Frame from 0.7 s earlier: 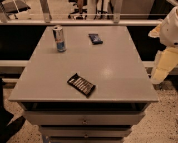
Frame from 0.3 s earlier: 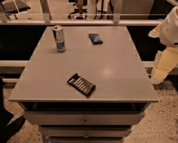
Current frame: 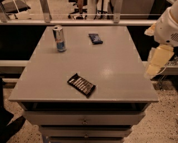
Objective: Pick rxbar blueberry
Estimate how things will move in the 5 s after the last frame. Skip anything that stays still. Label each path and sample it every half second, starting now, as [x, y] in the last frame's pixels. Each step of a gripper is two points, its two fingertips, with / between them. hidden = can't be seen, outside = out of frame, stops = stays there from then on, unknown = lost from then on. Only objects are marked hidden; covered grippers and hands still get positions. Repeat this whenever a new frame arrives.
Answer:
robot gripper: [148, 77]/[145, 33] [127, 67]/[131, 30] [115, 60]/[122, 29] [107, 56]/[117, 30] [99, 52]/[113, 31] [93, 46]/[108, 30] [87, 42]/[102, 29] [87, 42]/[101, 31] [87, 42]/[100, 32] [88, 42]/[100, 34] [90, 40]/[97, 36]

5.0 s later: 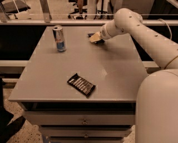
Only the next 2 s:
blue rxbar blueberry bar: [96, 38] [96, 38] [96, 39] [97, 36] [105, 28]
robot gripper: [90, 40]/[97, 36] [91, 40]/[97, 37] [91, 40]/[96, 37] [93, 38]/[97, 34] [100, 29]/[103, 26]

